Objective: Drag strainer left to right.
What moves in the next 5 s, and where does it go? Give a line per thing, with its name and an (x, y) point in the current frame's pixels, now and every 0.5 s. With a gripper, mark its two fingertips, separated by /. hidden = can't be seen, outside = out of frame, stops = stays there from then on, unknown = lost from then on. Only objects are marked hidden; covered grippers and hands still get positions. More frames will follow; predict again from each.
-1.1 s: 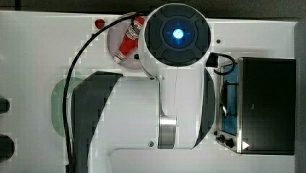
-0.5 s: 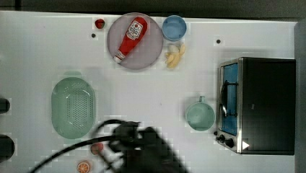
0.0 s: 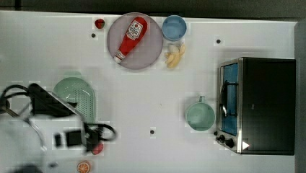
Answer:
green oval strainer: (74, 108) (74, 108) (74, 108) (74, 108) (74, 108) (78, 108) (88, 107) (110, 104) (131, 107) (145, 107) (154, 108)
gripper: (95, 130)/(67, 108) (64, 134)/(47, 113) (63, 131)/(57, 109) (73, 126)/(71, 106) (87, 117)/(87, 98) (91, 120)/(92, 101) (103, 117)/(104, 97) (124, 113)/(126, 94) (145, 116)/(147, 97) (159, 114)/(160, 94) (169, 116)/(169, 97)

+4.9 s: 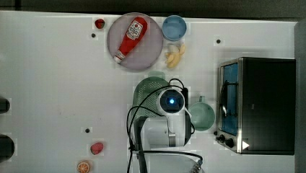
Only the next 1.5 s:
gripper: (167, 116)/(167, 97) (168, 114)/(166, 95) (178, 113)/(169, 91) (179, 128)/(161, 97)

